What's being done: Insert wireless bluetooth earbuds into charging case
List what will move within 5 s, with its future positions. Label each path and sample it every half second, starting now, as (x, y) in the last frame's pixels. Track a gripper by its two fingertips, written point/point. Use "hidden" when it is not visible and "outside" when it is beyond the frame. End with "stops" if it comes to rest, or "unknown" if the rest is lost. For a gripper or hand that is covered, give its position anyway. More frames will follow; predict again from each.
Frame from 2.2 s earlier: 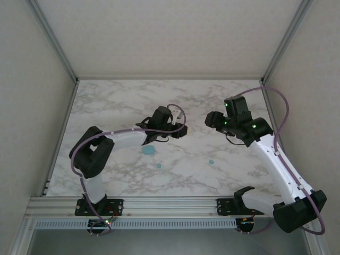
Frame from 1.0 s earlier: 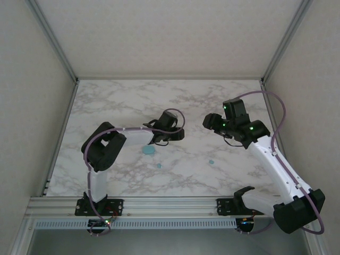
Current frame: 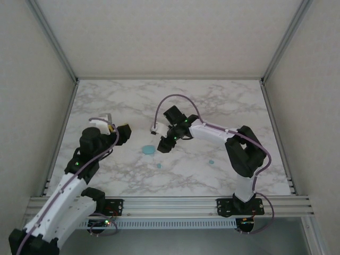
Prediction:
teal earbud charging case: (149, 150) (149, 150) (149, 150) (150, 148) (158, 133) (169, 116) (172, 115) (172, 113) (173, 110) (173, 107) (173, 106)
robot's left gripper: (115, 124)/(128, 124) (102, 124)/(117, 126) (102, 125)/(118, 126) (101, 125)/(117, 126) (118, 118)/(132, 120) (156, 105)/(163, 107) (166, 113)/(171, 113) (170, 112)/(172, 111) (170, 107)/(172, 105) stops
robot's right gripper: (158, 148)/(161, 138) (150, 153)/(150, 141) (149, 154)/(148, 142) (149, 155)/(148, 148) (157, 135)/(159, 127) (167, 120)/(171, 112) (166, 118)/(171, 109) (169, 121)/(176, 109) (172, 117)/(180, 104) (170, 113)/(177, 101) (170, 114)/(176, 103)

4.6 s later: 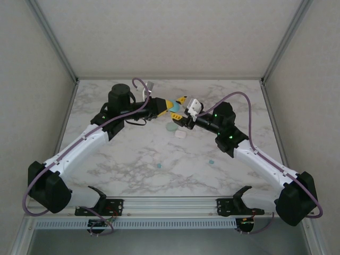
teal earbud charging case: (173, 106) (173, 106) (173, 106) (173, 106) (173, 106) (172, 108) (169, 112) stops
robot's left gripper: (171, 107)/(172, 106) (171, 107)/(172, 106) (171, 107)/(172, 106) (171, 107)/(172, 106) (171, 107)/(172, 106) (164, 107)/(171, 108) (160, 107)/(163, 121) (162, 110)/(165, 124) (164, 110)/(166, 122) (165, 111)/(167, 119) (165, 112)/(167, 119)
robot's right gripper: (171, 112)/(176, 101) (171, 115)/(176, 103) (172, 114)/(178, 102) (172, 113)/(177, 103) (172, 112)/(176, 103) (172, 115)/(175, 107) (171, 119)/(172, 112) stops

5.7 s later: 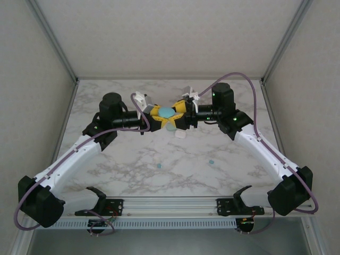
robot's right gripper: (169, 120)/(171, 110) (169, 119)/(171, 109) (168, 118)/(170, 110) (169, 118)/(170, 110) (169, 118)/(170, 111) (169, 119)/(170, 111) (168, 118)/(170, 109) (168, 112)/(171, 103) (167, 105)/(172, 97) (195, 97)/(205, 95) (198, 111)/(206, 112)

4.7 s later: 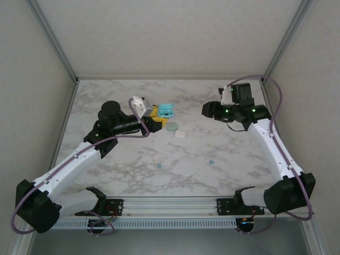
small teal earbud: (211, 162) (211, 162) (211, 162) (211, 162) (211, 162) (211, 162) (211, 162) (211, 162) (210, 161) (202, 155) (202, 155)
robot's right gripper: (202, 110)/(210, 112) (203, 112)/(211, 114) (191, 118)/(198, 117) (172, 110)/(178, 107) (171, 106)/(178, 103) (194, 109)/(203, 106) (209, 149)/(220, 152) (206, 156)/(216, 162) (201, 157)/(212, 162) (188, 150)/(198, 153) (194, 149)/(205, 151)

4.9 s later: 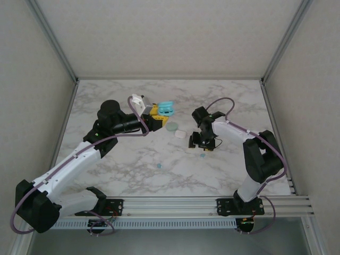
small teal earbud: (202, 155) (202, 155) (202, 155) (202, 155) (202, 155) (202, 155) (202, 155) (193, 144) (183, 128) (183, 117) (181, 111)
robot's right gripper: (192, 147)/(203, 149) (196, 154)/(207, 157) (195, 152)/(204, 155) (196, 150)/(205, 153) (198, 153)/(204, 154) (198, 154)/(204, 155) (200, 154)/(204, 155) (194, 147)/(197, 148) (181, 125)/(182, 127) (181, 114)/(182, 116) (179, 108)/(180, 110)

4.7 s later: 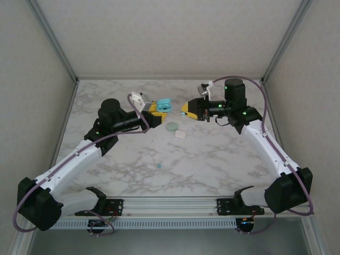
small teal earbud: (183, 114) (180, 110) (178, 109) (176, 109) (174, 109) (172, 109) (171, 109) (169, 108) (169, 108) stops
robot's right gripper: (182, 110)/(182, 112) (179, 106)/(179, 108) (177, 105)/(177, 108) (175, 106)/(175, 108) (174, 103)/(175, 104) (170, 106)/(172, 106) (170, 104)/(171, 105) (167, 103)/(169, 104) (167, 104)/(169, 105) (168, 106)/(170, 106) (169, 106)/(172, 106)

